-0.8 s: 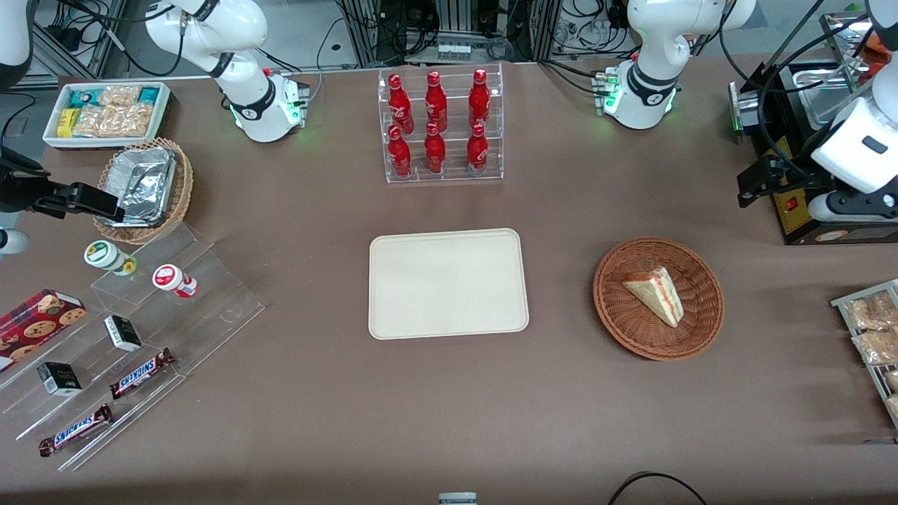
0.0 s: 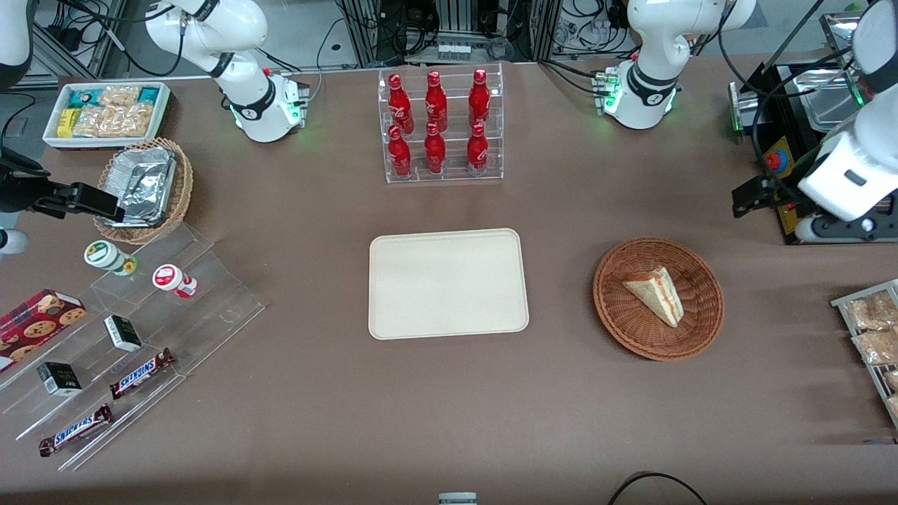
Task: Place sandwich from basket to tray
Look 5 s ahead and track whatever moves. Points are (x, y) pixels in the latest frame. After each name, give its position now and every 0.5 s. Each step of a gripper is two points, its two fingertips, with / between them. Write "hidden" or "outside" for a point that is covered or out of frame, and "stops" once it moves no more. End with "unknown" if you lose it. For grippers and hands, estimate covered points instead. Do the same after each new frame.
triangular sandwich: (657, 295) (657, 295) (657, 295) (657, 295) (657, 295) (657, 295) (656, 296) (656, 299) (655, 302) (662, 290) (596, 289)
gripper: (736, 214)/(793, 213) (698, 248)/(744, 237) (669, 265)/(705, 246) (658, 275)/(690, 255) (651, 283)/(681, 263) (645, 289)/(675, 270) (642, 290)/(671, 271) (640, 294)/(668, 276) (645, 295)/(659, 286) (657, 280)/(666, 275) (597, 275)/(604, 271)

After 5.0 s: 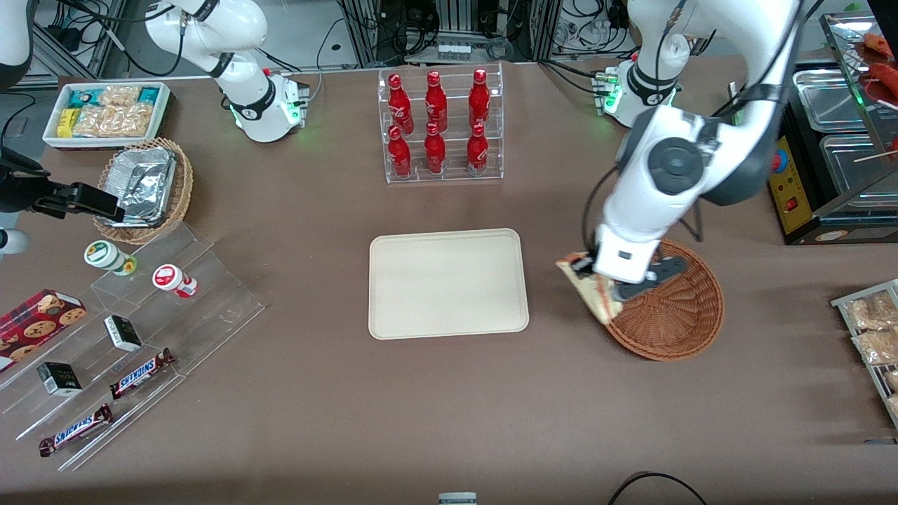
triangular sandwich: (591, 289) (502, 290) (468, 280) (451, 276) stops
gripper: (589, 274)/(597, 271) (491, 268)/(499, 266) (452, 257)/(460, 256) (447, 261)/(454, 261) (445, 264)/(452, 264) (430, 265)/(462, 265) (469, 257)/(512, 248) (550, 223)/(602, 214) (625, 208)/(681, 204) (700, 190)/(757, 193) (728, 186)/(786, 191)

